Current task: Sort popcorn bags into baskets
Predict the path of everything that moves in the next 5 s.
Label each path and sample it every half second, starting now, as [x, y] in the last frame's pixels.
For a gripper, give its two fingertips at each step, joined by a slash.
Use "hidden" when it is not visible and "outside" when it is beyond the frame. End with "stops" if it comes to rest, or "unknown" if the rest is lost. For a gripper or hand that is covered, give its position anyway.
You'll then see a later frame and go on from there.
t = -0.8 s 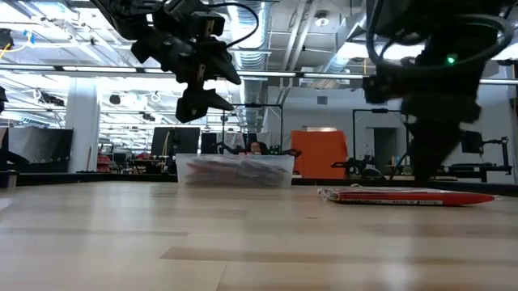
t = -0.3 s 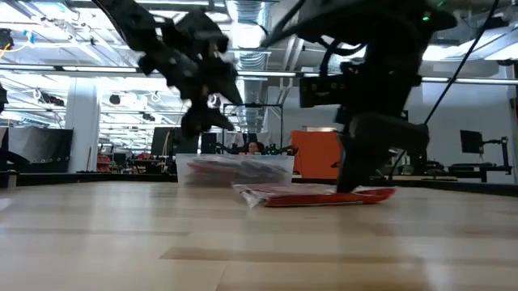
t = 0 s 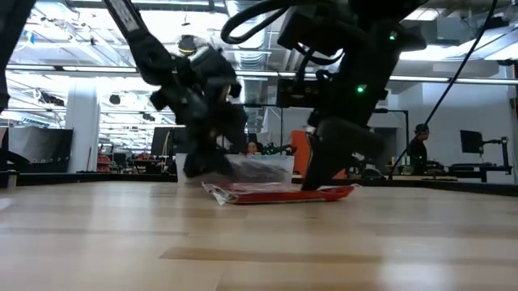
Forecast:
red popcorn bag: [280, 193] [265, 193] [260, 185] [262, 131] [263, 100] [260, 142] [262, 152] [262, 155] stops
robot's left gripper: [240, 168]/[248, 147] [241, 194]/[251, 172] [243, 187]/[245, 181] [255, 116]/[255, 116] [252, 93]/[252, 93] [255, 138]/[255, 138] [252, 142]/[259, 136] [250, 126]/[258, 113] outside outside outside
robot's right gripper: [312, 200]/[312, 200] [296, 196]/[296, 196] [286, 186]/[286, 186] [342, 70]/[342, 70] [354, 53]/[354, 53] [355, 50]/[356, 51] [355, 51]/[356, 52] [355, 51]/[356, 51] [357, 52]/[358, 53] [352, 8]/[352, 10] [408, 38]/[408, 42]

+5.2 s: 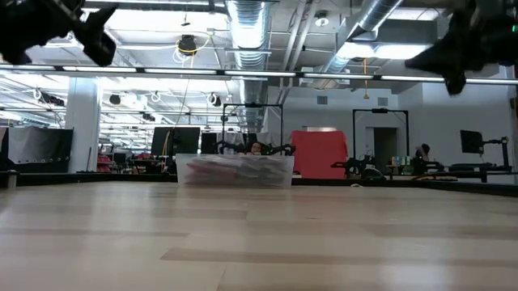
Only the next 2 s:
robot's left gripper: outside [110, 3]/outside [119, 35]/[105, 9] [119, 81]/[115, 56] [119, 82]/[115, 56]
robot's right gripper: [405, 57]/[404, 61] [395, 93]/[395, 96] [394, 100]/[394, 102] stops

